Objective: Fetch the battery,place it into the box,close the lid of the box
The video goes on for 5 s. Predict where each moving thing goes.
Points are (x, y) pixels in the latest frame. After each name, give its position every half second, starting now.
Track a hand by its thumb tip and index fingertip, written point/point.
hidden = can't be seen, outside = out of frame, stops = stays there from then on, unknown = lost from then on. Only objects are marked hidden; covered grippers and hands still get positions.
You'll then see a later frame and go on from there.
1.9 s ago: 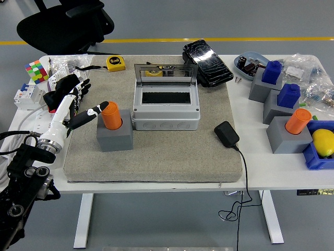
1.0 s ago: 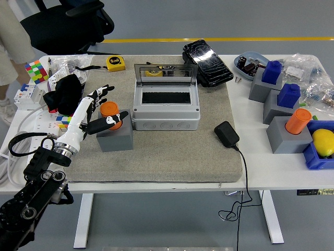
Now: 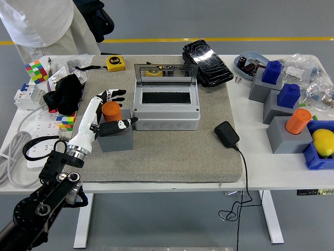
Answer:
orange cylindrical battery: (112, 116) (113, 116) (112, 116) (112, 113) (126, 105) (150, 98) (160, 94) (159, 90) (158, 84) (160, 84) (164, 90)
white and black robot hand: (138, 119)/(126, 92) (138, 116)/(127, 96) (139, 112)/(124, 109) (140, 110)/(125, 107) (157, 104)/(140, 99) (180, 104)/(166, 91) (184, 107)/(176, 91) (178, 106)/(175, 91) (173, 100)/(174, 88) (175, 99)/(176, 87) (181, 101)/(182, 81)
human hand on the left: outside outside outside outside (156, 2)/(151, 5) (136, 9)/(133, 15) (120, 16)/(119, 21) (116, 20)/(115, 24) (116, 21)/(114, 26) stops
human hand on the right: outside outside outside outside (204, 19)/(206, 32) (192, 53)/(203, 72) (185, 77)/(200, 99) stops

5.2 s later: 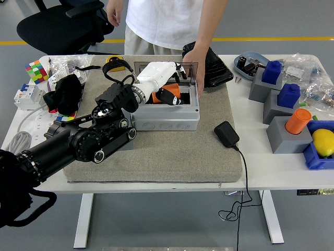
transparent box lid: (166, 73) (165, 74) (165, 74) (166, 76) (167, 84) (166, 95) stops
white and black robot hand: (184, 102)/(186, 78) (204, 99)/(204, 70) (201, 76)/(194, 49) (188, 83)/(180, 53) (201, 104)/(192, 78) (209, 110)/(200, 85) (191, 89)/(180, 69) (127, 66)/(119, 56) (72, 62)/(68, 58) (54, 61)/(52, 59) (53, 60)/(51, 58)
human hand on the left: (118, 22)/(117, 26) (118, 22)/(117, 27) (119, 23)/(118, 27) (120, 23)/(119, 28) (121, 23)/(120, 27) (119, 20)/(119, 25) (86, 14)/(86, 18) (46, 9)/(43, 12) outside outside outside
human hand on the right: (184, 77)/(199, 98) (184, 78)/(199, 98) (184, 77)/(199, 99) (185, 77)/(200, 99) (185, 75)/(201, 98) (184, 76)/(200, 97) (134, 53)/(144, 69) (58, 22)/(59, 29) outside outside outside

